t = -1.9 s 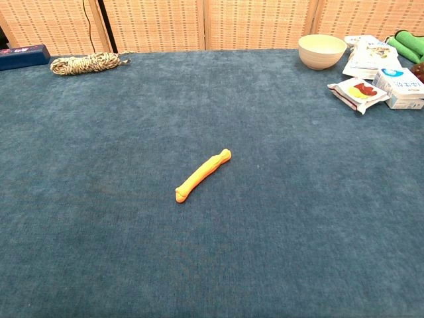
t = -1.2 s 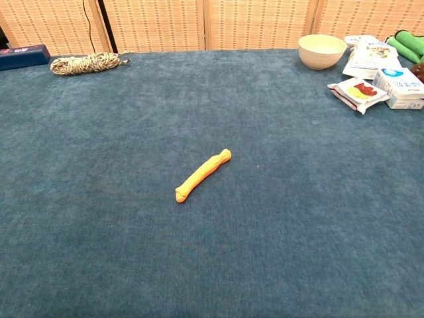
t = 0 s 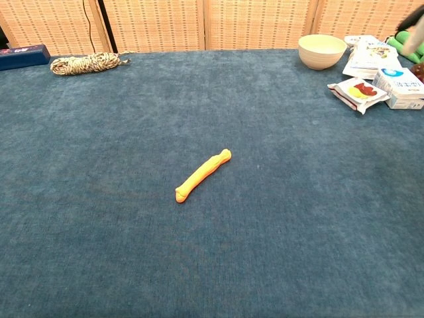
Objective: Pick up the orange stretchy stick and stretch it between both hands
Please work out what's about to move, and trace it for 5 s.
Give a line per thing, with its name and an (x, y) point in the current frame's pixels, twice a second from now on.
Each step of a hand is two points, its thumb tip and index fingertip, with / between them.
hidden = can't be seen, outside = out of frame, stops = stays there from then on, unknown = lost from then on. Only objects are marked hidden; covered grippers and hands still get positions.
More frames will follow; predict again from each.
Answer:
orange stretchy stick: (202, 174) (202, 174) (202, 174) (202, 174) (202, 174) (202, 174) (202, 174) (203, 174) (204, 176) (202, 167) (210, 152)
right robot hand: (423, 81)/(405, 54) (336, 81)/(319, 59) (288, 105)/(271, 85) (253, 128)/(238, 109) (231, 139)/(217, 121) (224, 151)/(210, 133) (225, 165)/(213, 148) (224, 172)/(216, 155) (219, 175)/(219, 158) (217, 170)/(225, 155) (222, 159)/(237, 148)

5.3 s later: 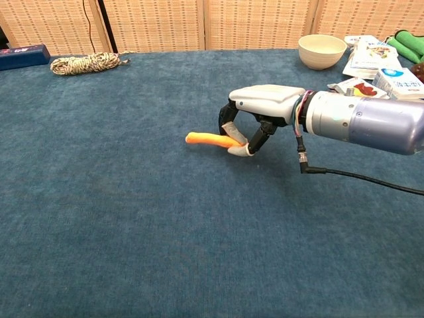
orange stretchy stick: (219, 140) (232, 128) (227, 99) (222, 74) (214, 64) (202, 60) (194, 58) (191, 57) (191, 58) (190, 60) (189, 61)
left robot hand: outside outside outside (55, 35)/(86, 0) (83, 38)/(117, 4) (121, 45)/(155, 13) (141, 50)/(171, 23) (152, 51)/(176, 31) (156, 49)/(170, 38) (156, 46)/(167, 40) (155, 44)/(165, 40)
right robot hand: (229, 150)/(245, 143) (240, 138)/(259, 132) (234, 110)/(257, 106) (227, 85)/(253, 81) (218, 72)/(245, 70) (206, 68)/(234, 66) (197, 66)/(226, 65) (193, 65)/(222, 64) (194, 68)/(223, 66) (196, 72)/(224, 70) (198, 77)/(226, 75)

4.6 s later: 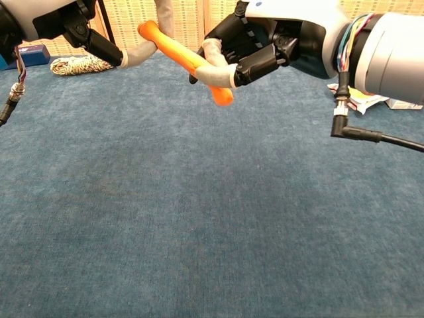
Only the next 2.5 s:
orange stretchy stick: (189, 60) (189, 62) (189, 58) (207, 68) (225, 76) (239, 80)
left robot hand: (156, 45)/(167, 40) (154, 44)/(165, 40) (154, 33)/(162, 31) (131, 9)/(139, 9) outside outside
right robot hand: (196, 73)/(224, 72) (199, 78)/(227, 76) (208, 81)/(235, 80) (226, 93)/(251, 91) (242, 98)/(265, 96) (253, 99)/(277, 97)

